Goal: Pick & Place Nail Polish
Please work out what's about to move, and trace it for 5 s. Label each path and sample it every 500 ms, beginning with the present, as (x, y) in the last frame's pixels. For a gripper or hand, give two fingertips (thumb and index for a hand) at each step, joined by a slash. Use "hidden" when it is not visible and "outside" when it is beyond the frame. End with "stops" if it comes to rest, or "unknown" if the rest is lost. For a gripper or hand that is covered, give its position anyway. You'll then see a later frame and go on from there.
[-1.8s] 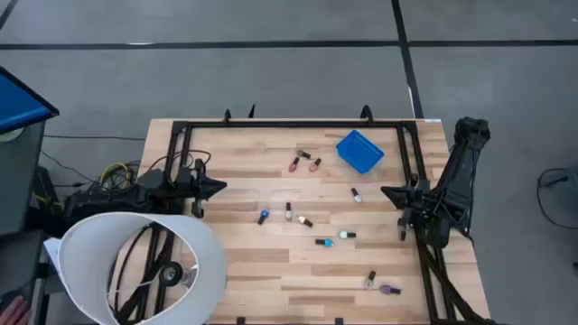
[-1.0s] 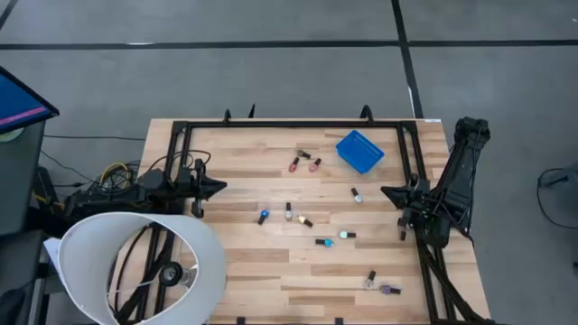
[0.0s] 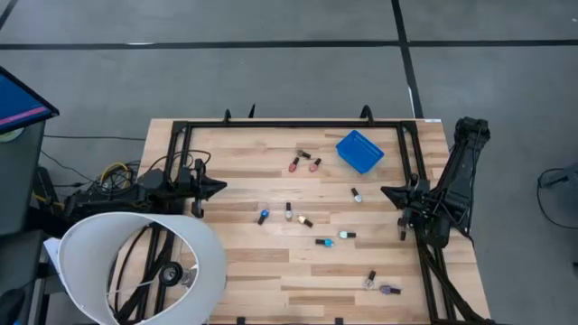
right gripper: (380, 188)/(380, 190) (380, 188)/(380, 190) (379, 187)/(379, 189) (377, 179)/(377, 181) (379, 188)/(378, 190) (381, 209)/(379, 211) (383, 230)/(381, 232) (387, 237)/(380, 240) (395, 233)/(382, 240) (405, 229)/(387, 238) (407, 227)/(388, 236)

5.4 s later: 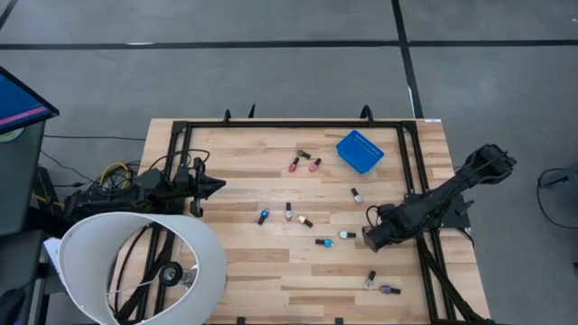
right gripper: (407, 226)/(388, 235) (409, 224)/(390, 233) (407, 226)/(389, 235) (406, 226)/(392, 234) (405, 227)/(395, 233) (402, 227)/(395, 231) (392, 224)/(385, 229) (381, 220)/(374, 225) (370, 207)/(364, 211) stops

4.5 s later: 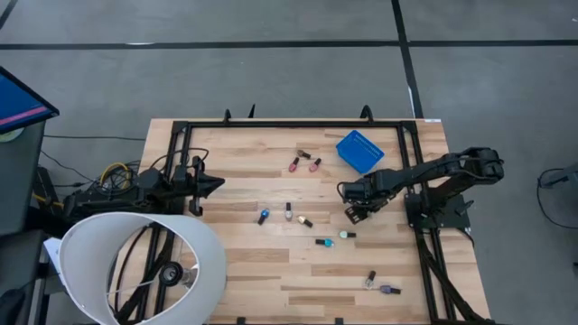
brown nail polish bottle: (368, 211) (369, 209) (370, 208) (365, 170) (358, 149) (354, 148) stops
right gripper: (371, 207)/(365, 211) (372, 205)/(366, 210) (373, 204)/(367, 209) (368, 168)/(361, 172) (361, 146)/(355, 151) (359, 144)/(351, 152) (368, 146)/(354, 157) (387, 184)/(374, 196) (405, 249)/(393, 262) (400, 260)/(391, 275) (394, 272)/(389, 288)
human hand: outside outside outside outside outside (27, 54)/(22, 62) (141, 36)/(135, 43) (265, 19)/(259, 25) (396, 5)/(390, 8) outside outside

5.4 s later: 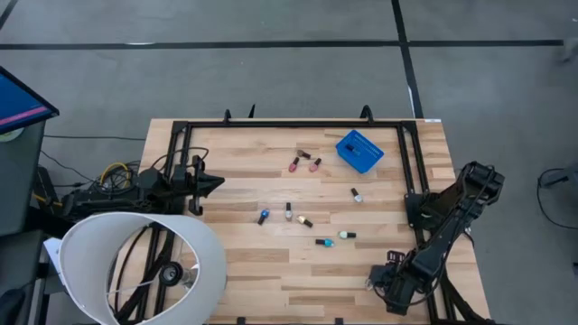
right gripper: (390, 281)/(387, 299) (389, 284)/(387, 296) (387, 283)/(386, 292) (380, 271)/(377, 279) (376, 238)/(371, 245) (369, 197)/(363, 204) (364, 156)/(359, 162) (359, 157)/(353, 162) (365, 154)/(353, 164) (377, 172)/(361, 181) (387, 230)/(368, 232)

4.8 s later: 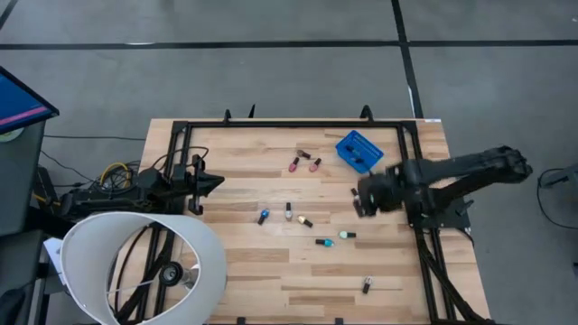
clear nail polish bottle: (367, 285) (367, 285) hidden hidden hidden (359, 265) (361, 238) (363, 195) (365, 152) hidden hidden
right gripper: (387, 203)/(368, 209) (385, 260)/(366, 260) (377, 276)/(358, 275) (375, 282)/(359, 280) (372, 284)/(362, 282) (366, 268)/(358, 268) (364, 235)/(357, 237) (366, 192)/(360, 195) (368, 149)/(362, 153) (363, 149)/(357, 153) (364, 148)/(354, 155)

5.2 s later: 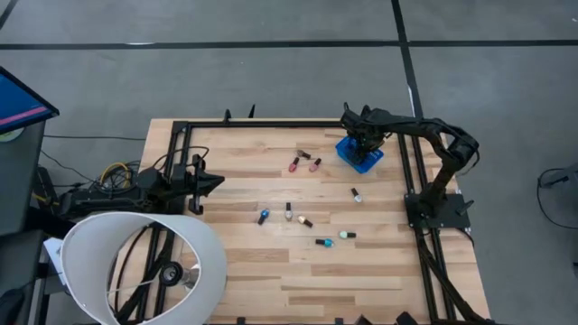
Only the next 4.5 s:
right gripper: (365, 147)/(353, 156) (369, 154)/(355, 165) (367, 183)/(353, 195) (366, 188)/(352, 200) (363, 191)/(351, 200) (356, 189)/(350, 194) (347, 171)/(340, 176) (359, 145)/(353, 151) (362, 147)/(356, 152) (365, 150)/(358, 155)

